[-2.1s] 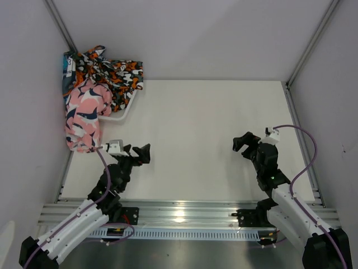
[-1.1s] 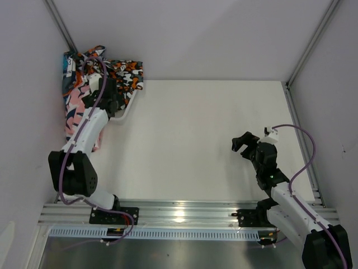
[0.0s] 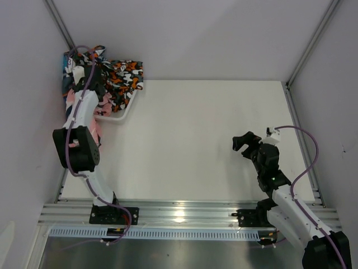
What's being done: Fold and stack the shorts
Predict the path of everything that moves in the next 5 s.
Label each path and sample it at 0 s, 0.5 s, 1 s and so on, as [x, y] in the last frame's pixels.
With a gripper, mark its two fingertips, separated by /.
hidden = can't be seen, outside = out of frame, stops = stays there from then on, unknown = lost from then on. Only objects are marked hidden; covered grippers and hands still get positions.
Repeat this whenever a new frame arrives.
pink shark-print shorts: [85, 114] [106, 83] [149, 104] [174, 134] [179, 141] [180, 140] [177, 139] stops
robot's left gripper: [84, 103]/[84, 103] [79, 53]/[79, 53] [164, 79]/[164, 79] [179, 118]/[179, 118] [162, 113]/[182, 114] [154, 109]/[176, 109] [174, 153]/[192, 164] [176, 159]/[193, 169] [174, 155]/[191, 163] [180, 156]/[193, 163] [178, 157]/[187, 161]
robot's right gripper: [234, 137]/[249, 144] [234, 138]/[248, 144] [234, 137]/[249, 143] [232, 138]/[247, 143] [210, 148]/[223, 145] [198, 151]/[210, 148] [200, 148]/[200, 148] [193, 133]/[193, 133] stops

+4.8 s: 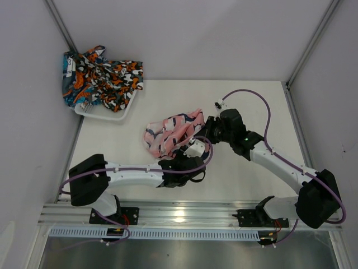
pink shark-print shorts: [176, 136] [178, 135] [180, 135] [179, 137] [177, 136] [176, 134] [176, 131] [176, 126] [178, 126] [177, 126] [175, 129]
robot's left gripper: [180, 158]/[189, 162] [174, 155]/[188, 161] [182, 157]/[182, 157] [165, 136]/[165, 136] [168, 128]/[168, 128] [172, 109]/[172, 109] [174, 113]/[174, 113] stops
robot's right gripper: [195, 136]/[195, 136] [194, 133]/[194, 133] [194, 132]/[194, 132] [202, 139]/[212, 141] [192, 168]/[201, 166] [179, 167]/[192, 159] [169, 159]/[186, 151] [170, 157]/[187, 149] [185, 153]/[195, 149] [193, 151]/[206, 148] [199, 153]/[210, 151]

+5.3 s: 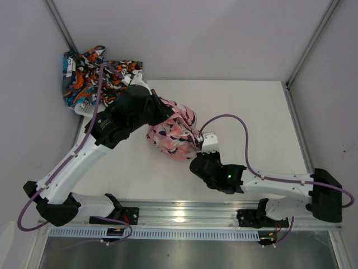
pink shark-print shorts: [173, 131] [165, 132] [171, 139] [177, 146] [181, 144] [182, 144] [182, 144] [188, 145] [198, 149] [200, 149] [201, 145]
robot's left gripper: [172, 111]/[172, 111] [159, 91]/[159, 91] [98, 92]/[98, 92] [201, 103]/[216, 100] [183, 75]/[204, 73] [161, 127]/[180, 129] [163, 130]/[181, 130] [148, 130]/[166, 128] [133, 144]/[151, 139] [148, 147]/[160, 142] [157, 121]/[157, 121]
robot's right gripper: [208, 151]/[208, 151] [191, 156]/[191, 156] [158, 170]/[158, 170] [213, 160]/[224, 163] [221, 161]/[233, 166] [224, 164]/[235, 170] [224, 165]/[229, 168] [240, 159]/[240, 159] [253, 161]/[253, 161] [253, 160]/[253, 160] [256, 160]/[256, 160]

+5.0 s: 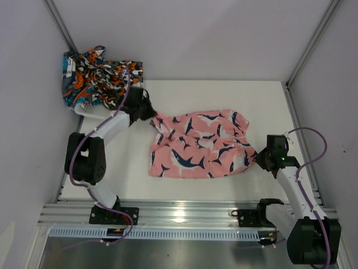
pink shark-print shorts: [201, 145] [200, 139] [199, 134] [198, 131] [197, 131] [197, 131] [198, 133] [200, 137] [202, 141] [202, 143] [206, 154]
robot's left gripper: [156, 114]/[156, 114] [137, 94]/[151, 87] [139, 131]/[155, 126] [158, 157]/[175, 160] [190, 150]/[203, 165] [202, 152]/[208, 163] [200, 163]/[200, 163] [187, 121]/[191, 124] [206, 157]/[218, 175] [201, 163]/[210, 175] [209, 182]/[209, 182]
robot's right gripper: [257, 160]/[257, 160] [257, 160]/[257, 160] [253, 139]/[253, 139] [250, 130]/[250, 130] [249, 129]/[249, 129] [248, 129]/[248, 129] [252, 133]/[252, 133] [256, 125]/[256, 125] [255, 125]/[255, 125] [254, 126]/[254, 126] [254, 129]/[254, 129]

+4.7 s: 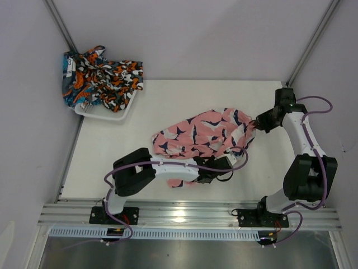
pink shark-print shorts: [202, 143] [208, 160] [212, 166] [213, 166] [213, 166] [213, 166] [213, 166] [213, 166] [213, 166] [212, 165] [200, 158]
robot's left gripper: [207, 170]/[207, 170] [217, 179]/[217, 179] [192, 158]/[192, 158] [182, 134]/[194, 134] [185, 174]/[200, 177] [200, 200]/[216, 200] [211, 195]/[225, 193] [210, 191]/[222, 188] [206, 181]/[210, 179] [207, 175]/[207, 175] [141, 137]/[141, 137]

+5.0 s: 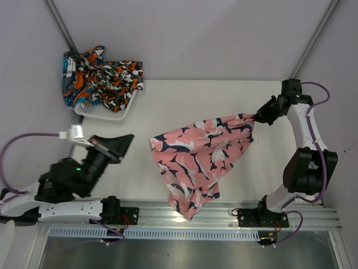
pink shark-print shorts: [199, 157] [208, 154] [210, 156] [210, 156] [210, 156] [210, 156] [210, 156] [211, 154] [196, 141] [199, 99] [194, 121]
robot's left gripper: [134, 135]/[134, 135] [123, 122]/[123, 122] [156, 156]/[164, 155] [157, 162]/[167, 160] [159, 163]/[168, 160] [162, 160]/[169, 156] [166, 156]/[167, 155] [167, 145]/[167, 145] [157, 110]/[157, 110] [133, 72]/[133, 72] [109, 98]/[109, 98]
robot's right gripper: [252, 119]/[252, 119] [247, 102]/[247, 102] [250, 115]/[250, 115] [249, 117]/[249, 117] [249, 116]/[249, 116] [249, 116]/[249, 116] [249, 116]/[249, 116] [248, 117]/[248, 117] [251, 107]/[251, 107] [260, 60]/[260, 60] [265, 85]/[265, 85]

